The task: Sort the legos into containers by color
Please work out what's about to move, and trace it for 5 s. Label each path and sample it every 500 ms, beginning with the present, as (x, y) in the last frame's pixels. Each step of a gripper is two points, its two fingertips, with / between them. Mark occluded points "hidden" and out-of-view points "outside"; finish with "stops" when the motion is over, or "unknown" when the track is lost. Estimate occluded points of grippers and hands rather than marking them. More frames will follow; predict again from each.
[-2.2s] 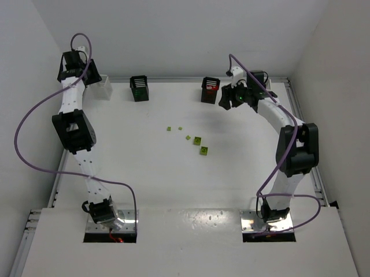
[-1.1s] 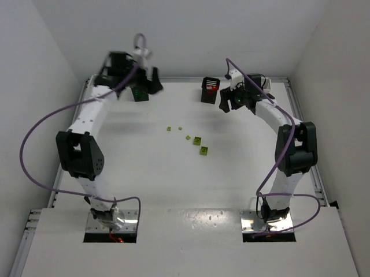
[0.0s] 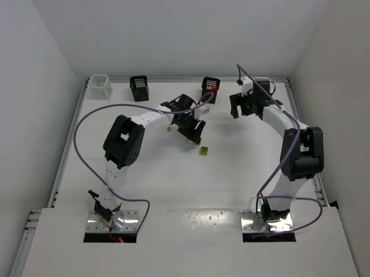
large lime lego brick: (197, 141) (199, 141) (199, 142) (193, 138) (158, 93) hidden hidden hidden (101, 85) hidden hidden
robot's left gripper: (192, 138)/(200, 144) (196, 142)/(205, 148) (196, 138)/(207, 142) (194, 141)/(199, 144) (162, 92)/(168, 93) (106, 62)/(113, 60) (93, 68)/(99, 67) (88, 69)/(97, 67) (89, 73)/(101, 69) (97, 73)/(109, 70) (103, 86)/(115, 84)
robot's right gripper: (232, 112)/(246, 107) (231, 113)/(245, 108) (231, 113)/(246, 109) (230, 112)/(244, 108) (226, 111)/(239, 106) (223, 108)/(237, 104) (223, 108)/(235, 103) (221, 107)/(233, 102) (213, 117)/(220, 111) (204, 136)/(206, 129) (201, 142)/(201, 133)

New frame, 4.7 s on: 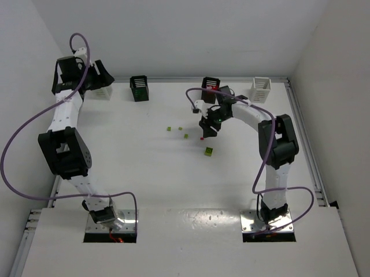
robot's left gripper: (102, 81)/(114, 79) (103, 86)/(115, 83) (103, 88)/(115, 85) (107, 90)/(119, 87) (126, 92)/(138, 92) (127, 92)/(139, 92) (133, 94)/(145, 95) (144, 97)/(157, 99) (173, 116)/(183, 121) (198, 142)/(212, 151) (202, 150)/(216, 158)
robot's right gripper: (203, 137)/(204, 128) (201, 144)/(201, 136) (201, 140)/(201, 137) (196, 122)/(196, 122) (205, 66)/(205, 66) (211, 74)/(211, 74) (209, 76)/(213, 75) (204, 83)/(217, 80) (212, 82)/(226, 80) (236, 86)/(252, 87) (241, 85)/(257, 87)

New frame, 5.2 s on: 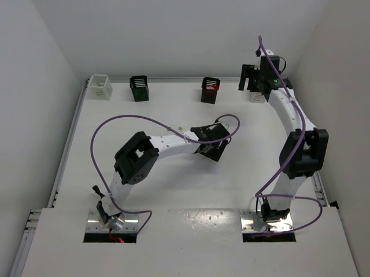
large lime lego brick: hidden hidden (193, 145) hidden (95, 84) (97, 80) (101, 84) hidden (101, 84) stops
robot's left gripper: (201, 150)/(215, 157) (204, 151)/(213, 155) (198, 146)/(204, 149) (128, 82)/(135, 82) (93, 83)/(99, 81) (93, 77)/(98, 75) (90, 79)/(100, 75) (107, 63)/(125, 65) (160, 114)/(173, 121) (162, 126)/(172, 128) (165, 125)/(174, 126)
robot's right gripper: (240, 85)/(257, 86) (239, 85)/(255, 86) (235, 89)/(250, 89) (226, 103)/(239, 100) (224, 102)/(236, 99) (224, 101)/(236, 99) (223, 101)/(236, 98) (222, 102)/(234, 98) (218, 110)/(229, 105) (222, 112)/(234, 108) (222, 104)/(235, 100)

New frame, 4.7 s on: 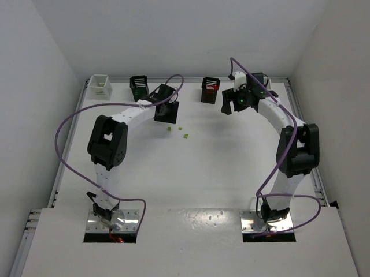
small lime lego piece: (169, 129) (169, 129) hidden hidden hidden hidden (103, 81) hidden hidden hidden hidden
robot's left gripper: (165, 121)/(174, 123) (165, 128)/(174, 129) (168, 130)/(172, 130) (160, 123)/(162, 124) (101, 74)/(104, 74) (102, 76)/(104, 75) (98, 76)/(102, 75) (98, 77)/(106, 75) (173, 106)/(180, 110) (186, 133)/(193, 137) (181, 133)/(190, 137)
robot's right gripper: (222, 110)/(234, 105) (222, 105)/(234, 101) (222, 106)/(234, 101) (222, 106)/(234, 101) (218, 104)/(229, 99) (215, 104)/(226, 99) (213, 104)/(224, 100) (213, 104)/(224, 99) (222, 113)/(234, 111) (230, 111)/(242, 112) (231, 111)/(243, 112)

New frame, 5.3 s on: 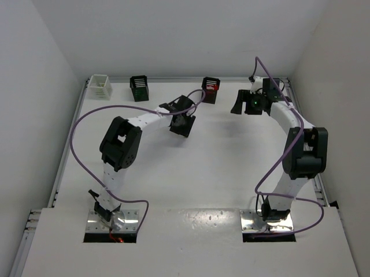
robot's left gripper: (181, 134)/(188, 137) (184, 133)/(191, 136) (185, 135)/(190, 137) (178, 129)/(180, 130) (105, 61)/(108, 60) (100, 66)/(102, 66) (93, 71)/(96, 70) (89, 74)/(100, 72) (144, 85)/(155, 88) (173, 125)/(181, 128) (177, 127)/(185, 130)
robot's right gripper: (232, 111)/(243, 112) (232, 111)/(244, 111) (233, 111)/(245, 112) (232, 109)/(244, 110) (221, 109)/(232, 108) (217, 106)/(228, 105) (216, 107)/(228, 105) (214, 107)/(227, 105) (215, 108)/(227, 106) (221, 113)/(234, 112) (223, 114)/(236, 112)

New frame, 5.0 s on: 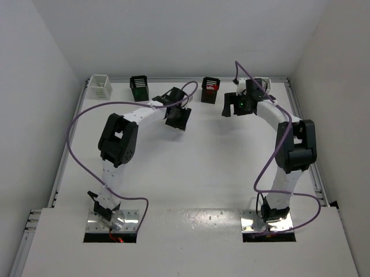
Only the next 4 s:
robot's left gripper: (177, 128)/(186, 130) (177, 130)/(185, 133) (178, 128)/(185, 130) (180, 128)/(182, 129) (161, 105)/(163, 105) (100, 68)/(102, 68) (97, 74)/(100, 73) (93, 78)/(105, 75) (132, 69)/(151, 75)
robot's right gripper: (223, 114)/(236, 112) (223, 114)/(236, 112) (223, 113)/(236, 112) (223, 113)/(236, 112) (221, 112)/(234, 110) (217, 112)/(229, 109) (214, 113)/(226, 109) (213, 112)/(227, 108) (221, 105)/(238, 101)

